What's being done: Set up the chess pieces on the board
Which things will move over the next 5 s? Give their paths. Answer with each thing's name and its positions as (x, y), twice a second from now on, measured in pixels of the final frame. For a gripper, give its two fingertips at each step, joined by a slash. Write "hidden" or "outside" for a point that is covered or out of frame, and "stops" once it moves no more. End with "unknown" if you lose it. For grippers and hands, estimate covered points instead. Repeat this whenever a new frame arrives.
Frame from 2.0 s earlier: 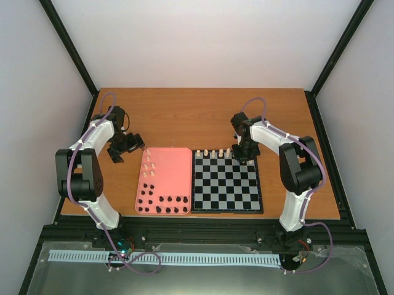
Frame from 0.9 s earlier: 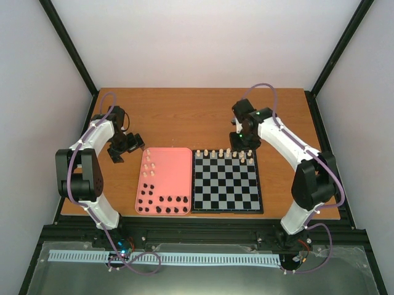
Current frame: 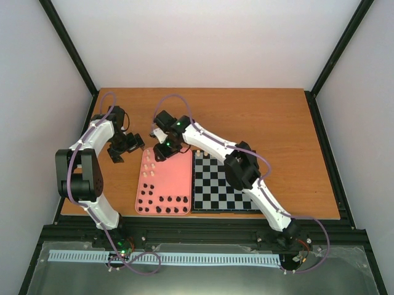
robot's right gripper: (157, 161)/(164, 156) (151, 166)/(158, 162) (151, 167)/(156, 163) (153, 165)/(154, 164) (158, 158)/(159, 158) (201, 143)/(203, 143) (234, 163)/(236, 163) (237, 161)/(239, 161) (235, 160)/(237, 160) (235, 161)/(237, 161) (232, 161)/(237, 161)

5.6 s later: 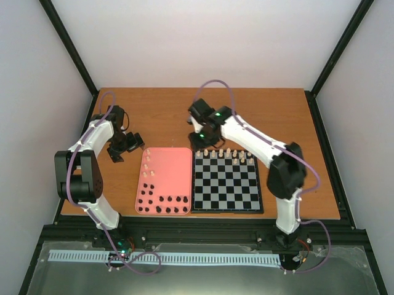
robot's left gripper: (123, 160)/(142, 149) (123, 160)/(142, 148) (120, 162)/(139, 151) (116, 164)/(135, 151) (111, 167)/(126, 151) (112, 168)/(127, 151) stops
robot's right gripper: (192, 148)/(201, 145) (150, 166)/(158, 159) (146, 169)/(152, 164) (156, 170)/(161, 165) (149, 170)/(155, 165) (150, 175)/(155, 171) (152, 174)/(153, 173) (169, 159)/(171, 158) (222, 160)/(224, 160) (229, 159)/(230, 159) (229, 161)/(230, 161)

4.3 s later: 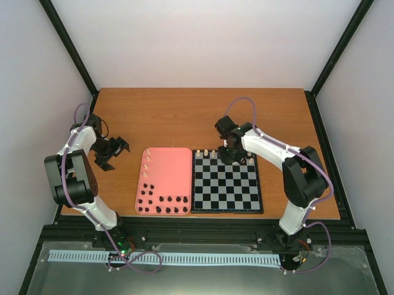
robot's left gripper: (114, 168)/(129, 151) (114, 168)/(129, 151) (114, 168)/(129, 151) (114, 168)/(129, 151) (114, 168)/(129, 151) (119, 162)/(136, 148) (130, 153)/(142, 148) (143, 152)/(152, 150) (146, 151)/(152, 150) stops
robot's right gripper: (228, 160)/(230, 159) (229, 161)/(230, 160) (228, 161)/(230, 161) (227, 160)/(230, 160) (224, 159)/(230, 158) (215, 145)/(224, 143) (213, 134)/(221, 133) (220, 130)/(229, 129) (223, 129)/(232, 128) stops

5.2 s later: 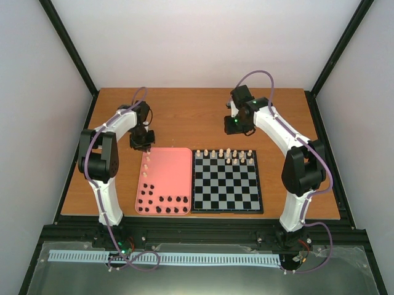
white pawn: (148, 152) (172, 146) (202, 153) (218, 162) stops
robot's left gripper: (148, 151)/(150, 151) (171, 146)/(172, 146) (204, 151)/(206, 152) (219, 160)/(220, 161) (220, 160)/(222, 161) (220, 159)/(221, 160) (219, 160)/(222, 161) (218, 161)/(224, 163) (219, 162)/(225, 164) (219, 163)/(226, 165) (211, 153)/(219, 156)
robot's right gripper: (226, 131)/(234, 130) (235, 127)/(244, 127) (252, 122)/(264, 124) (255, 120)/(276, 124) (255, 120)/(276, 123) (254, 119)/(276, 123) (254, 119)/(275, 123) stops

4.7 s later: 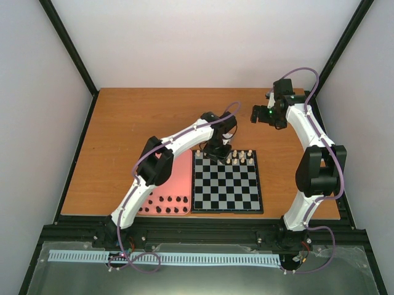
white pawn: hidden hidden hidden (148, 159) (148, 159) (151, 158) (166, 153) (206, 157) (211, 158) (212, 161) (213, 161)
robot's left gripper: (217, 161)/(224, 164) (193, 146)/(203, 148) (145, 156)/(154, 156) (143, 156)/(152, 155) (145, 158)/(151, 157) (147, 158)/(149, 158) (164, 152)/(166, 152) (206, 156)/(208, 156) (213, 157)/(215, 157) (213, 160)/(215, 160) (213, 161)/(215, 162)

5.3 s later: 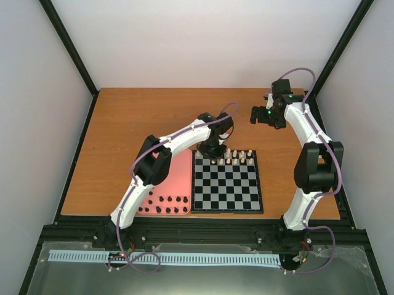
white pawn: hidden hidden hidden (146, 167) (146, 167) (146, 167) (146, 167) (149, 165) (166, 159) (200, 163) (206, 159)
robot's left gripper: (213, 160)/(216, 161) (212, 159)/(217, 161) (211, 156)/(217, 159) (179, 142)/(193, 146) (142, 159)/(156, 158) (141, 166)/(152, 164) (144, 166)/(150, 165) (146, 167)/(148, 167) (176, 155)/(177, 155) (201, 162)/(202, 162) (205, 159)/(206, 159)

